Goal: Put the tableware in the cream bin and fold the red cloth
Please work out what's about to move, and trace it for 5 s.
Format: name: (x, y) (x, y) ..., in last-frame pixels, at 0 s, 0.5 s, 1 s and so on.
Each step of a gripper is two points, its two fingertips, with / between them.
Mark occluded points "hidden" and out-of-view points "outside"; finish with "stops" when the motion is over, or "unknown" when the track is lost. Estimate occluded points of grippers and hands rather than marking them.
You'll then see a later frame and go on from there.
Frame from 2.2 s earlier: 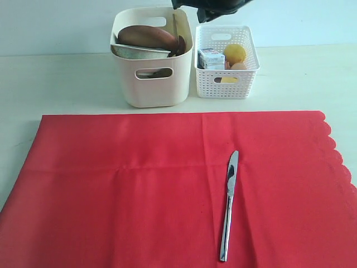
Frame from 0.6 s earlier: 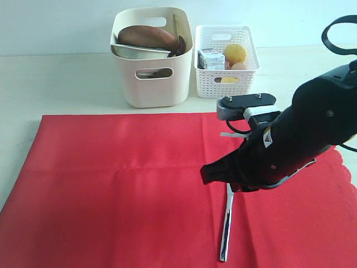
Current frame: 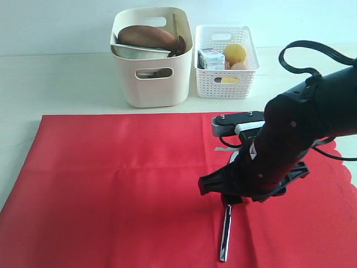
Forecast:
silver table knife: (229, 205) (238, 204) (246, 200) (249, 199) (239, 160) (220, 93) (206, 25) (187, 25) (174, 45) (175, 49) (175, 49)
robot's right gripper: (223, 202)/(252, 197) (229, 200)/(244, 195) (237, 194)/(244, 191) (237, 193)/(244, 190) (241, 179)/(249, 177) (218, 112)/(225, 111) (198, 15)/(205, 13) outside outside outside outside

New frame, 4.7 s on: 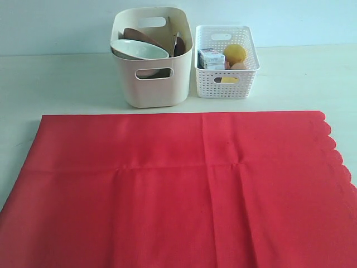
robot's left gripper: outside outside outside outside outside outside outside outside outside/(9, 163) outside/(33, 148) (6, 171)/(55, 160)
robot's right gripper: outside (214, 3)/(215, 3) (261, 60)/(262, 60) (265, 64)/(266, 64) (257, 72)/(258, 72) (254, 68)/(255, 68) (251, 63)/(252, 63) (252, 63)/(252, 63) (274, 89)/(274, 89) (280, 129)/(281, 129) (280, 129)/(280, 129)

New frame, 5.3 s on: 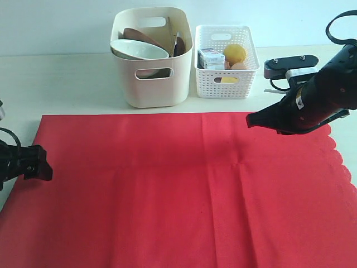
red scalloped cloth: (182, 193) (182, 193) (176, 193) (170, 193) (164, 189) (158, 186) (153, 182) (143, 181) (133, 183) (139, 186) (154, 188)
robot's left gripper: (16, 185)/(63, 176) (30, 184)/(62, 178) (45, 182)/(47, 182) (22, 181)/(24, 181) (13, 152)/(14, 152) (51, 107)/(52, 107) (74, 93)/(76, 93) outside outside (51, 91)/(53, 91) (128, 81)/(130, 81)
robot's right gripper: (278, 129)/(279, 129) (277, 128)/(277, 128) (274, 127)/(275, 127) (272, 128)/(273, 128) (227, 145)/(227, 145) (226, 150)/(227, 150) (226, 158)/(227, 158) (176, 186)/(176, 186) (184, 132)/(184, 132) (219, 100)/(220, 100) (225, 99)/(226, 99)

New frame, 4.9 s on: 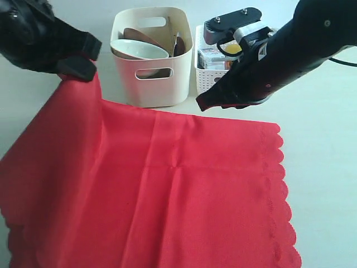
red scalloped cloth: (147, 189) (180, 186) (194, 190) (200, 197) (202, 201) (202, 201) (202, 201) (196, 197) (186, 193) (187, 187) (187, 184)
robot's left gripper: (109, 76)/(111, 76) (195, 116)/(197, 117) (246, 147)/(248, 149) (226, 101)/(282, 136) (126, 78)/(127, 78) (51, 77)/(52, 78) (26, 102)/(27, 102) (29, 98)/(30, 98) (30, 97)/(30, 97) (40, 107)/(41, 107) (75, 119)/(76, 119)
robot's right gripper: (221, 103)/(222, 103) (281, 65)/(281, 65) (310, 43)/(310, 43) (317, 48)/(317, 48) (212, 98)/(220, 96) (136, 158)/(172, 140) (145, 169)/(177, 151) (151, 104)/(153, 103) (154, 92)/(160, 84) (181, 50)/(212, 20) (190, 76)/(190, 75)

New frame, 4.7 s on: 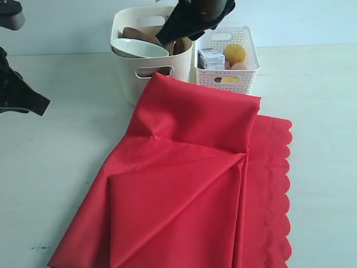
red scalloped cloth: (187, 184) (187, 184) (187, 184) (187, 184) (187, 185) (187, 186) (187, 186) (188, 186) (192, 186) (199, 187) (205, 189)
robot's left gripper: (42, 106)/(42, 106) (103, 147)/(104, 147) (124, 178)/(124, 178) (71, 144)/(72, 144) (61, 154)/(62, 154) (61, 154)/(62, 154) (8, 142)/(8, 142) outside stops
robot's right gripper: (191, 32)/(209, 18) (202, 114)/(202, 114) (183, 148)/(183, 148) (143, 182)/(160, 163) (160, 204)/(169, 189) (149, 155)/(150, 154) (97, 199)/(126, 168) (126, 193)/(135, 182) (149, 174)/(150, 173) (209, 249)/(228, 235) (164, 153)/(187, 138)

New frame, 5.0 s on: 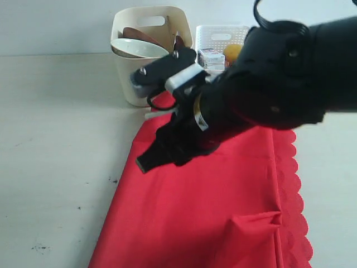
red scalloped cloth: (205, 189) (205, 189) (257, 192) (271, 193) (291, 183) (304, 160) (308, 147) (311, 138) (312, 126) (312, 109) (311, 92)
robot's left gripper: outside outside outside outside/(0, 134) outside/(0, 134) (5, 130)/(5, 130) (4, 130)/(5, 130) (4, 130)/(5, 130) (3, 135)/(4, 135) stops
robot's right gripper: (164, 153)/(187, 138) (202, 180)/(203, 180) (282, 214)/(282, 214) (269, 140)/(269, 140) outside outside outside (344, 125)/(344, 125) (339, 93)/(340, 93) (346, 139)/(347, 139) (318, 103)/(318, 103)

